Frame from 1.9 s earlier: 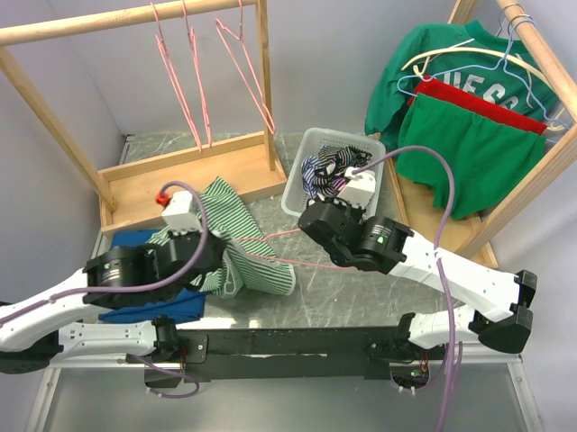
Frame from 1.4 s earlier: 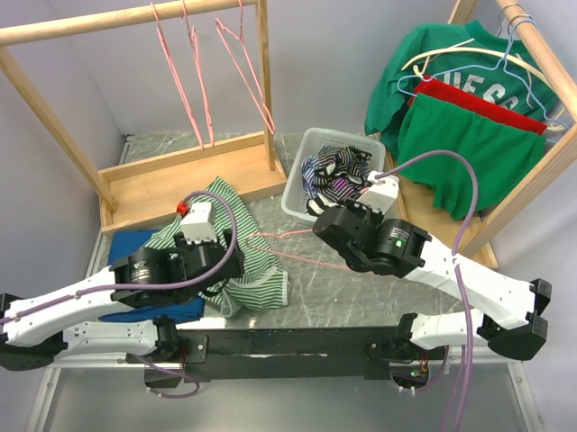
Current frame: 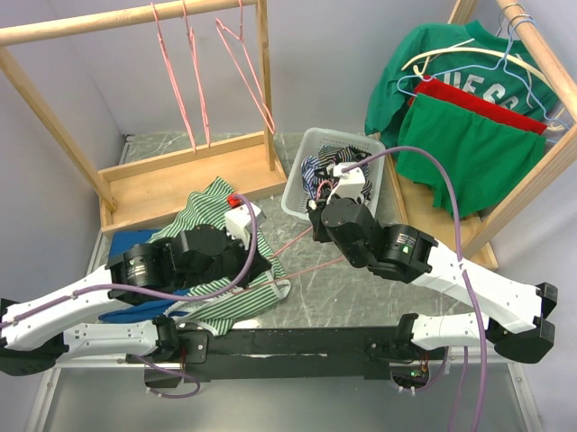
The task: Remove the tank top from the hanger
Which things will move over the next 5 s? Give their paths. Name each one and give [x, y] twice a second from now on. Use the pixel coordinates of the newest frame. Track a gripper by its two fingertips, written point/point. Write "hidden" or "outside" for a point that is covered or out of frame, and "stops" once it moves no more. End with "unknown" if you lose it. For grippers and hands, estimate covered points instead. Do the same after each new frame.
pink wire hanger: [284, 261] [258, 253] [231, 242] [200, 221] [154, 185] [120, 126] [120, 86] [129, 75] [137, 84] [133, 87] [131, 88]
robot's left gripper: [270, 263]/[270, 263] [249, 261]/[249, 261] [210, 258]/[210, 258] [192, 240]/[192, 240] [161, 208]/[161, 208] [129, 146]/[129, 146] [126, 118]/[126, 118] [122, 100]/[122, 100] [139, 119]/[139, 119] [117, 149]/[153, 138] [132, 219]/[165, 205]
robot's right gripper: [313, 213]/[313, 213] [316, 214]/[345, 212] [340, 207]/[370, 212] [325, 214]/[356, 216] [319, 216]/[350, 218] [312, 222]/[343, 222] [309, 223]/[340, 223] [306, 226]/[337, 225] [301, 229]/[331, 228] [259, 243]/[291, 235] [219, 272]/[246, 261]

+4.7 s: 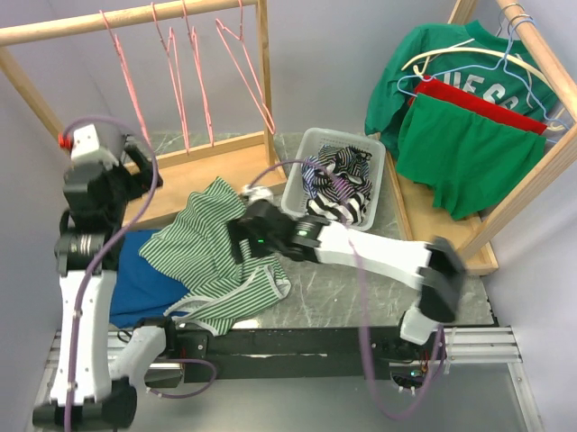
green and white striped tank top: [219, 259] [219, 259] [223, 253] [251, 246] [252, 253] [251, 259] [249, 259] [241, 253] [238, 249] [244, 252] [263, 228]
robot's left gripper: [119, 176]/[154, 163] [135, 222]/[167, 209] stops
robot's right gripper: [234, 253]/[263, 242] [218, 274]/[244, 264] [238, 259]/[239, 258] [252, 208]/[252, 208] [232, 239]/[238, 237] [244, 239]/[275, 234] [238, 265]/[269, 264] [216, 242]/[246, 242] [222, 241]/[250, 239] [248, 247]/[251, 246] [269, 230]/[272, 230]

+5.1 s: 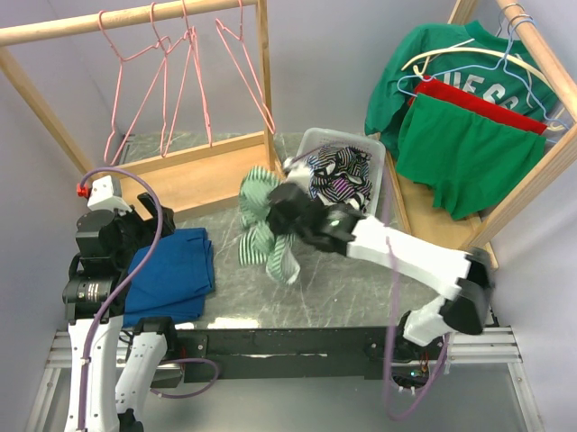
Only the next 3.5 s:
green and white striped tank top: [266, 224] [308, 174] [323, 174] [329, 179] [328, 181] stops
white plastic laundry basket: [334, 178] [334, 181] [348, 178] [352, 181] stops
robot's left gripper: [138, 222]/[170, 210] [139, 222]/[171, 210] [143, 221]/[175, 211] [145, 220]/[177, 210] [148, 220]/[179, 211] [151, 220]/[182, 211] [164, 219]/[193, 213] [196, 219]/[226, 217]
robot's right gripper: [272, 217]/[274, 217] [310, 168]/[313, 169] [331, 176]/[333, 177] [328, 191]/[330, 192] [314, 188]/[334, 192] [327, 196]/[356, 202] [355, 229]/[383, 238] [355, 239]/[383, 248]

